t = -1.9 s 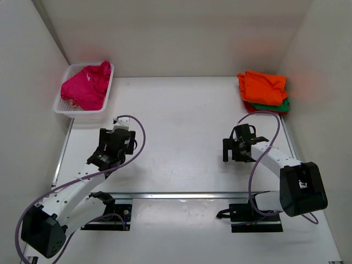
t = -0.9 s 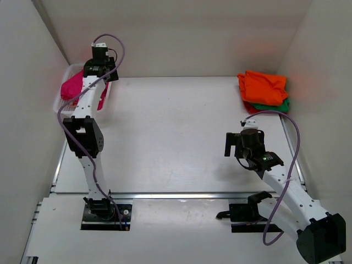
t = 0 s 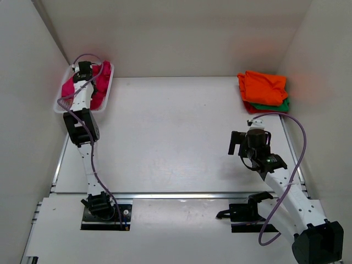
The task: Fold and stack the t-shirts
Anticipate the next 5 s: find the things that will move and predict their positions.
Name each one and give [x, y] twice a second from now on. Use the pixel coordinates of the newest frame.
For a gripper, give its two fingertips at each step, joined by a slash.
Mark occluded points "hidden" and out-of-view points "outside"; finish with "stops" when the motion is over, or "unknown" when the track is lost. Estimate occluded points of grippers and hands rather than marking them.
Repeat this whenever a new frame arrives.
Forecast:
magenta t-shirt: [88, 86] [137, 65] [151, 184] [151, 179] [150, 168] [148, 143] [148, 135] [148, 135] [148, 133] [150, 110] [155, 112]
robot's left gripper: [87, 94]/[88, 94] [105, 50]/[107, 49] [143, 149]/[145, 148] [139, 152]/[141, 151] [137, 133]/[138, 133] [136, 106]/[137, 106] [126, 109]/[140, 105] [145, 146]/[157, 143] [174, 165]/[180, 164] [180, 94]/[180, 94] [165, 72]/[165, 72]
robot's right gripper: [231, 145]/[250, 147] [234, 141]/[254, 143] [233, 140]/[252, 142] [199, 161]/[215, 155] [179, 192]/[185, 186] [177, 188]/[177, 188] [184, 163]/[186, 162] [191, 164]/[196, 162] [196, 161]/[200, 160] [203, 159]/[207, 158] [182, 156]/[191, 152]

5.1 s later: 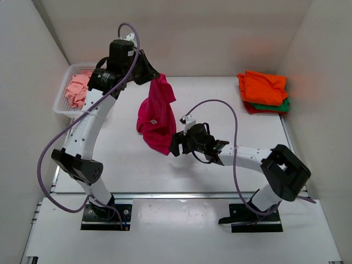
magenta t-shirt: [157, 116] [155, 117] [154, 117] [155, 94] [165, 99] [168, 119] [175, 92] [174, 114] [174, 132] stops
robot's left gripper: [159, 74]/[159, 74] [155, 78]/[155, 78] [148, 76]/[148, 76] [104, 52]/[104, 52] [96, 49]/[96, 49] [117, 55]/[117, 55] [91, 37]/[91, 37] [127, 137]/[127, 137] [124, 148]/[124, 148] stops
robot's right gripper: [170, 148]/[180, 143] [157, 142]/[165, 139] [165, 143]/[168, 142] [212, 93]/[212, 93] [244, 90]/[244, 90] [236, 81]/[236, 81] [256, 54]/[256, 54] [224, 132]/[224, 132] [215, 161]/[224, 160] [212, 183]/[219, 185] [213, 182]/[213, 182]

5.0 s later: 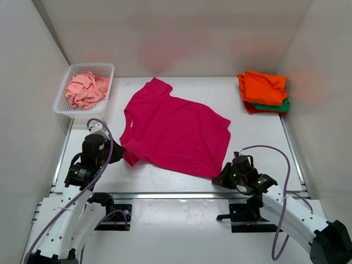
magenta t-shirt: [174, 132] [164, 122] [131, 127] [168, 133] [175, 71] [175, 103] [178, 137] [179, 137] [178, 135] stops
robot's left gripper: [124, 149]/[124, 149] [100, 104]/[100, 104] [56, 69]/[56, 69] [113, 71]/[113, 71] [97, 40]/[97, 40] [127, 130]/[127, 130] [134, 166]/[134, 166] [133, 159]/[133, 159] [133, 147]/[133, 147] [133, 140]/[133, 140] [133, 134]/[133, 134]
robot's right gripper: [213, 182]/[213, 182] [227, 134]/[227, 134] [242, 107]/[242, 107] [239, 86]/[239, 86] [248, 55]/[248, 55] [236, 127]/[236, 127] [237, 156]/[237, 156] [240, 160]/[240, 160] [241, 159]/[241, 159] [241, 159]/[241, 159] [241, 152]/[241, 152]

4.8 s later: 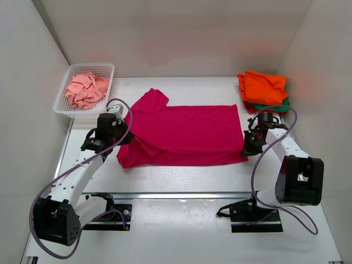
robot's left gripper: [133, 135]/[133, 135] [133, 133]/[133, 133] [125, 115]/[138, 111] [123, 132]/[134, 129] [124, 144]/[135, 140] [127, 141]/[137, 137] [129, 140]/[139, 136] [128, 137]/[138, 133] [128, 133]/[138, 129] [129, 134]/[140, 130] [129, 137]/[140, 132]
robot's right gripper: [242, 155]/[242, 155] [240, 150]/[241, 150] [239, 142]/[244, 143] [226, 142]/[231, 141] [184, 144]/[188, 141] [162, 144]/[166, 138] [154, 150]/[158, 143] [147, 154]/[149, 147] [150, 149]/[150, 149] [148, 146]/[149, 144] [149, 144]/[149, 144]

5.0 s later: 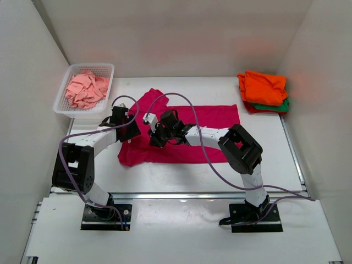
robot's left gripper: [130, 137]/[140, 132] [132, 138]/[143, 133] [131, 138]/[143, 133] [134, 141]/[142, 137] [136, 136]/[136, 136] [129, 136]/[140, 131] [131, 138]/[141, 134] [137, 140]/[144, 136] [139, 135]/[139, 135] [141, 118]/[141, 118] [144, 108]/[144, 108]
robot's right gripper: [150, 144]/[150, 144] [153, 133]/[153, 133] [153, 133]/[153, 133] [153, 133]/[153, 133] [154, 134]/[154, 134] [156, 135]/[156, 135] [158, 133]/[158, 133] [159, 133]/[159, 133] [159, 133]/[159, 133] [160, 134]/[160, 134] [163, 135]/[163, 135]

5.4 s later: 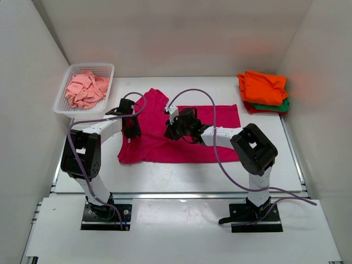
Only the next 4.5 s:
robot's left gripper: [136, 136]/[141, 135] [128, 139]/[133, 138] [131, 148]/[131, 148] [130, 135]/[130, 135] [125, 134]/[135, 133] [119, 144]/[132, 142] [121, 155]/[132, 154] stops
robot's right gripper: [164, 134]/[164, 134] [165, 137]/[165, 137] [165, 137]/[165, 137] [165, 137]/[165, 137] [167, 135]/[167, 135] [169, 134]/[170, 133] [151, 121]/[154, 117] [148, 133]/[151, 130] [151, 129]/[151, 129] [157, 119]/[157, 119]

